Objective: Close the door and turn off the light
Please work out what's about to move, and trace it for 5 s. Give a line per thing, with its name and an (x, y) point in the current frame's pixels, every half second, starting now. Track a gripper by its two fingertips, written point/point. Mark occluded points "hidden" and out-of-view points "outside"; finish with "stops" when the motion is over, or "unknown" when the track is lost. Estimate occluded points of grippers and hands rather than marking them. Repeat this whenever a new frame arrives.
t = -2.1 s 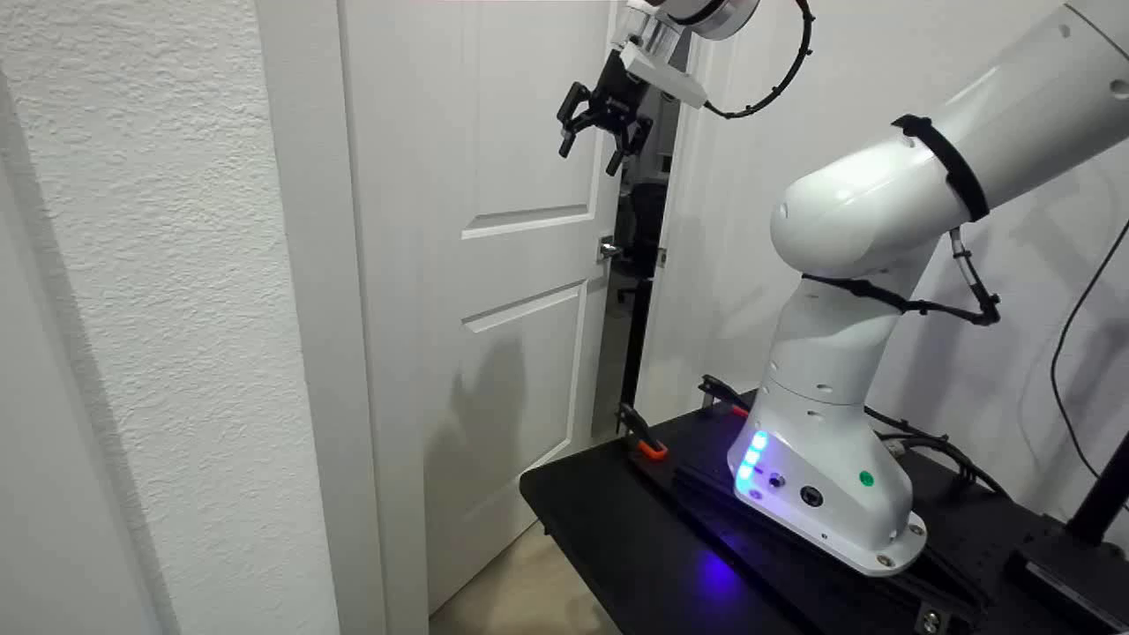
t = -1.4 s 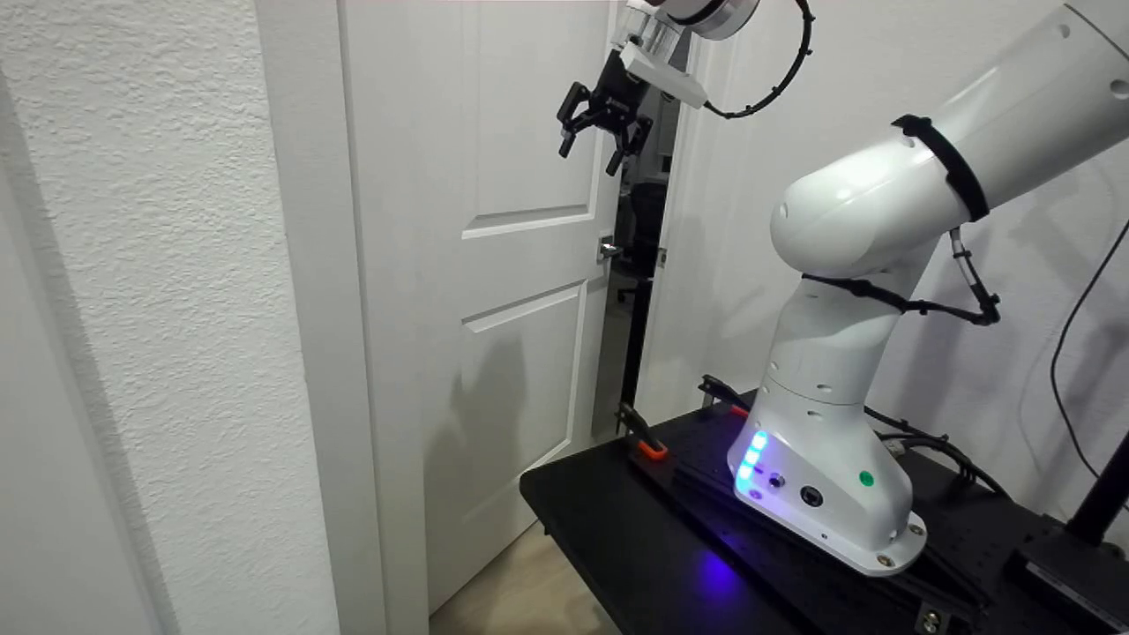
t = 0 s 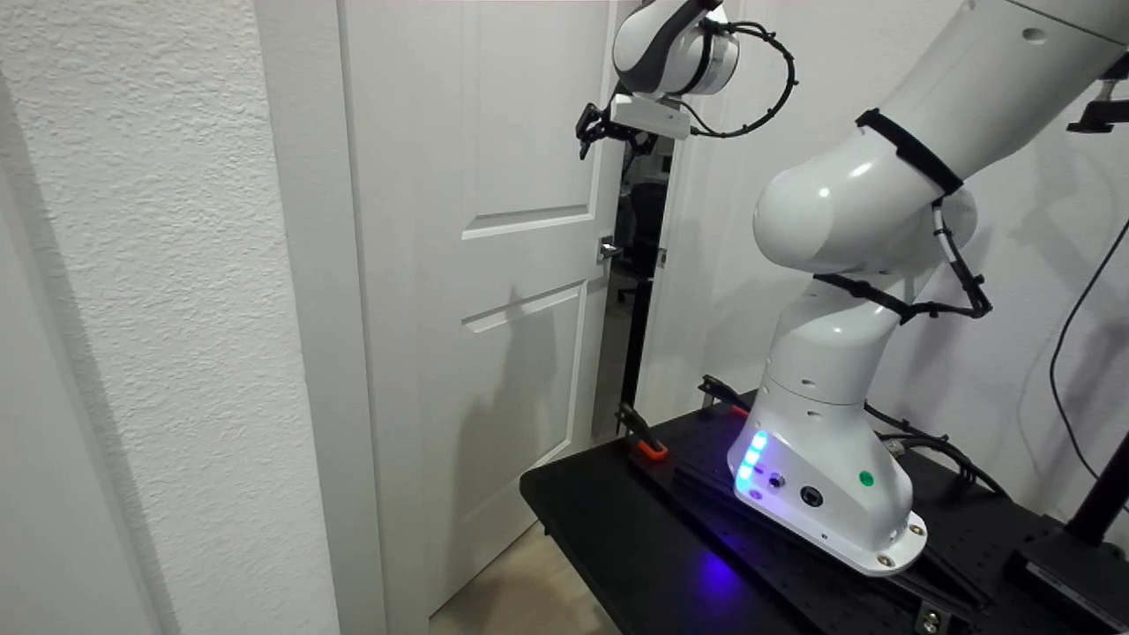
gripper: (623, 165)/(583, 156) (629, 185)/(591, 176) (633, 192)/(597, 183) (649, 186)/(615, 177) (640, 192)/(607, 183) (611, 224)/(579, 217) (616, 249)/(585, 245) (626, 248)/(594, 245) (627, 250)/(596, 247) (624, 260)/(594, 256) (619, 255)/(601, 252)

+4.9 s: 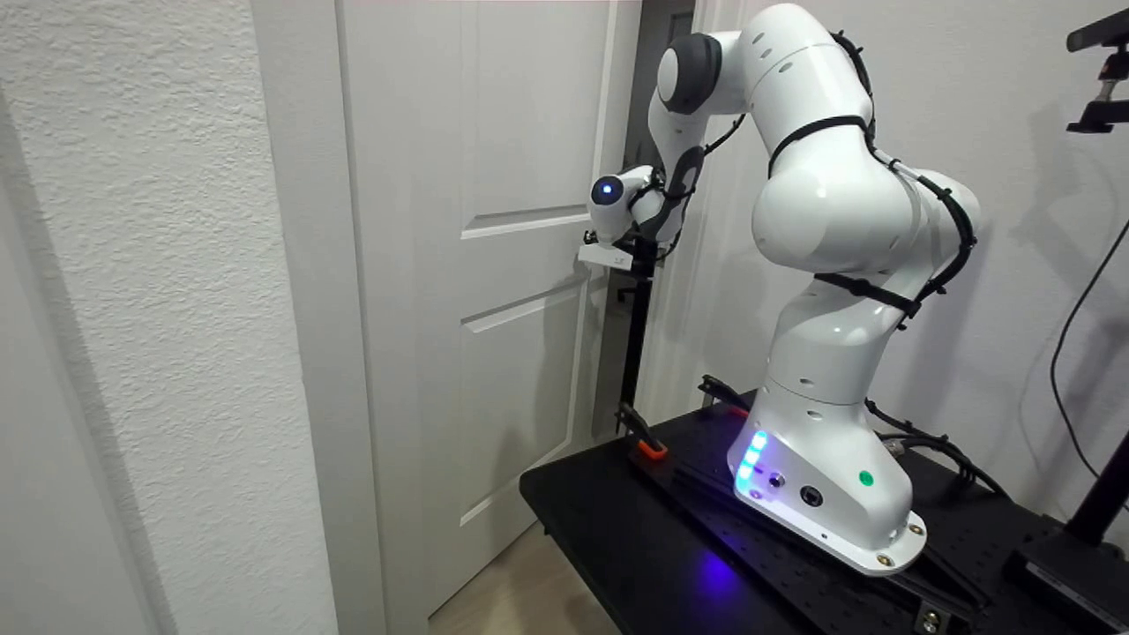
gripper: (620, 257)/(599, 253) (615, 251)/(611, 250) (625, 257)/(620, 256) (637, 262)/(616, 258) (626, 238)/(597, 231) (609, 239)/(580, 232) (610, 267)/(581, 261) (611, 262)/(582, 255) (607, 252)/(587, 247) (606, 249)/(603, 248) (613, 255)/(613, 255)

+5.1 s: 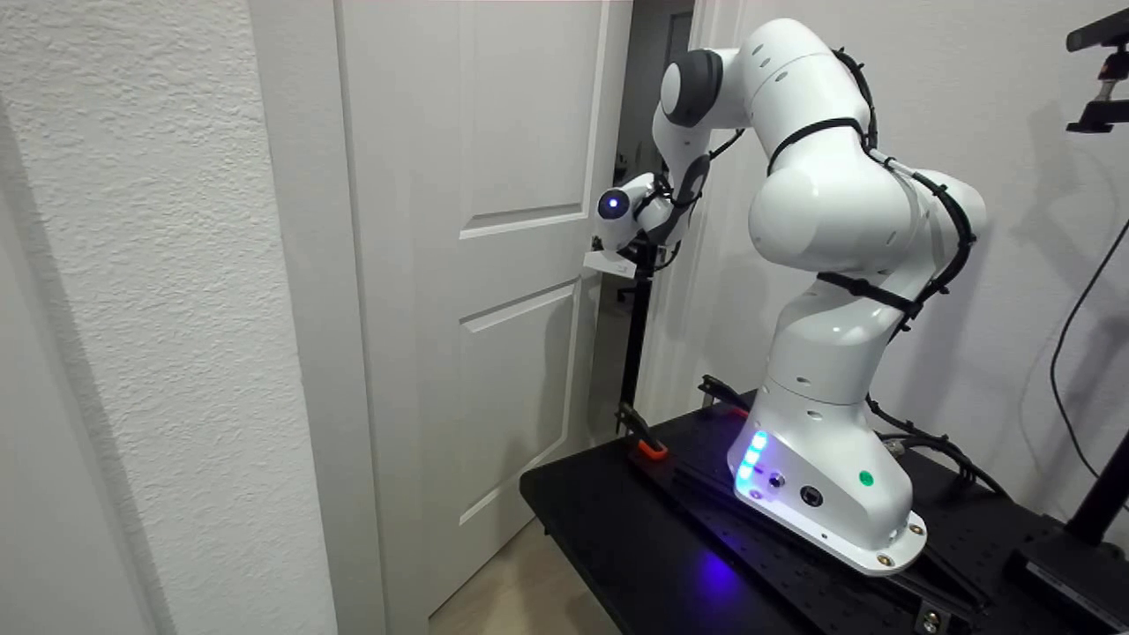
gripper: (615, 258)/(615, 258) (604, 251)/(603, 251) (602, 240)/(583, 238) (605, 239)/(579, 237) (612, 228)/(580, 222) (621, 238)/(590, 232) (620, 252)/(592, 244) (617, 262)/(595, 255) (613, 256)/(606, 254) (620, 259)/(613, 257) (635, 263)/(628, 263)

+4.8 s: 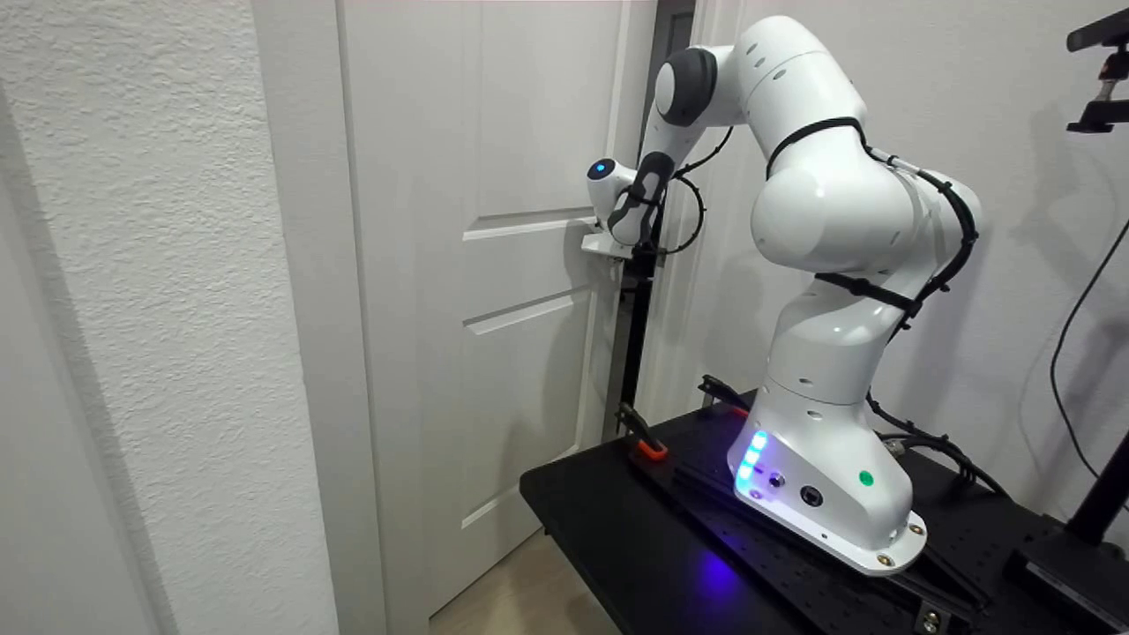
gripper: (628, 261)/(622, 260) (646, 267)/(639, 266) (661, 272)/(653, 272) (666, 274)/(658, 273) (714, 239)/(688, 236) (745, 219)/(709, 217) (716, 210)/(681, 207) (705, 193)/(671, 186) (715, 185)/(684, 175) (717, 182)/(686, 173) (670, 192)/(644, 176)

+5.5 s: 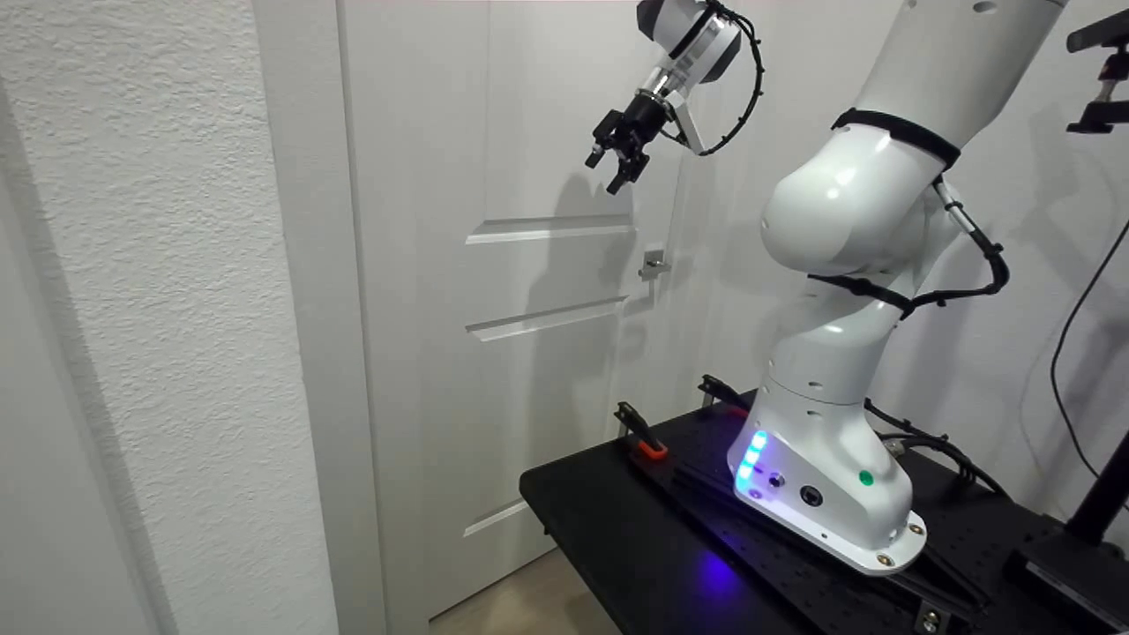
gripper: (610, 192)/(590, 169) (581, 189)/(576, 158) (565, 174)/(582, 138) (532, 159)/(568, 132) (504, 107)/(546, 88) (485, 54)/(528, 37) (439, 64)/(465, 53) (409, 78)/(419, 72) (387, 88)/(387, 88) (358, 128)/(358, 128) (336, 151)/(336, 151)

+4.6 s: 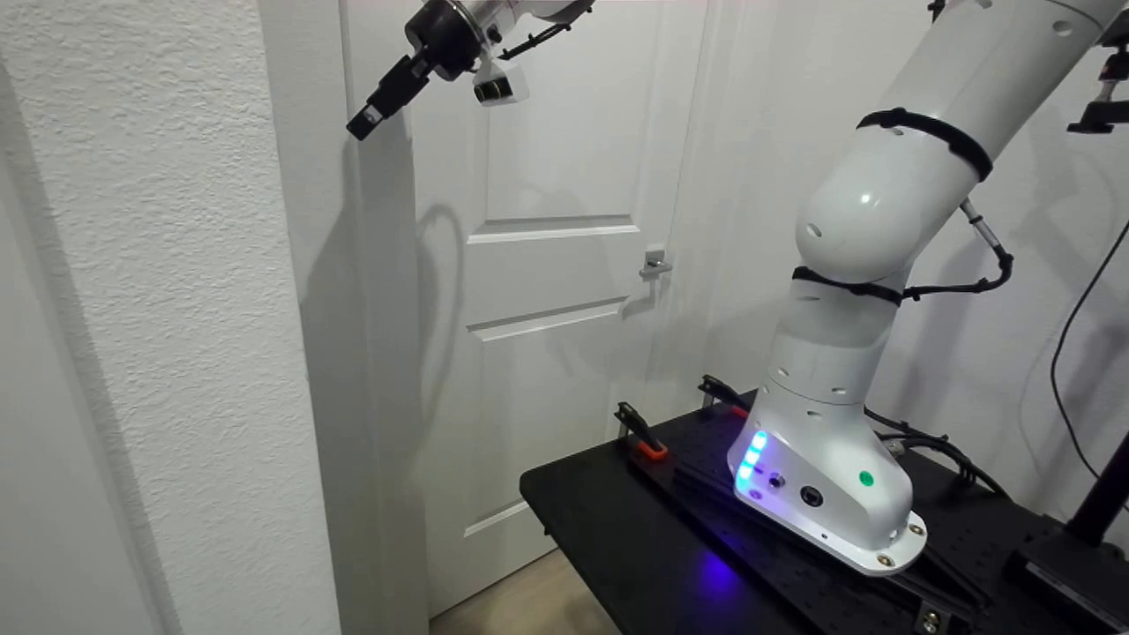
gripper: (352, 135)/(352, 135) (333, 152)/(333, 152) (320, 160)/(320, 160) (310, 172)/(310, 172) (291, 181)/(291, 181) (276, 189)/(276, 189) (273, 205)/(273, 205) stops

